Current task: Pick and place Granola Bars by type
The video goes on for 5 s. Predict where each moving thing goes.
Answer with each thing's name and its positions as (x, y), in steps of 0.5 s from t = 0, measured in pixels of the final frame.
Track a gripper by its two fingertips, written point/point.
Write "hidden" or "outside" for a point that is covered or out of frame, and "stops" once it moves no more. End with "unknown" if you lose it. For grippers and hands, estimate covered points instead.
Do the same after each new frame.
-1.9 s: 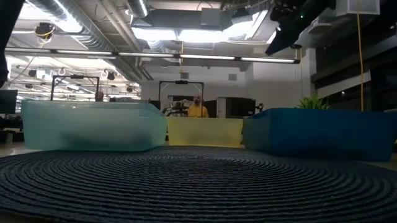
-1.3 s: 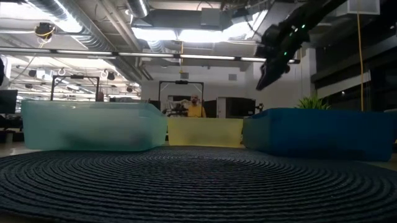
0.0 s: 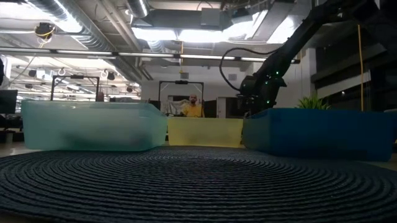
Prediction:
wrapped granola bar: hidden hidden (249, 98) (250, 44) (248, 17) (241, 8) (240, 8) (238, 8) (235, 9) (218, 17) (188, 7)
robot's right gripper: (254, 145)/(250, 143) (251, 143)/(251, 143) (248, 106)/(248, 106) (249, 47)/(249, 48) (246, 15)/(245, 16) (238, 1)/(238, 2) outside/(237, 0) outside outside outside outside

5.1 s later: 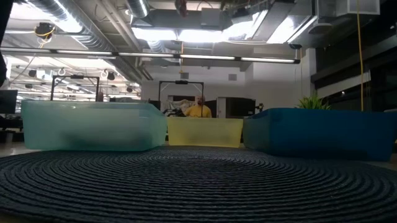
wrapped granola bar: (181, 4) (153, 22) (148, 78) (147, 108) (140, 126) (135, 140) stops
robot's left gripper: outside outside (165, 65)/(165, 65) (156, 91)/(155, 91) (147, 97)/(147, 96) (135, 69)/(138, 63) outside outside (99, 7)/(99, 6) (104, 25)/(104, 25) (106, 43)/(106, 43)
robot's right gripper: outside outside outside outside/(268, 3) outside/(268, 3) outside/(269, 3) outside (315, 15)/(315, 15) (337, 7)/(337, 7) (341, 5)/(341, 6) (341, 5)/(341, 6)

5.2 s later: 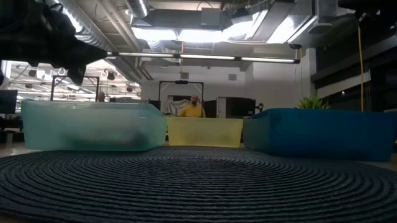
robot's right gripper: (341, 5)/(341, 6) (341, 8)/(341, 8) (320, 14)/(320, 14) (329, 14)/(329, 14) (324, 51)/(324, 51) (320, 55)/(319, 55) stops

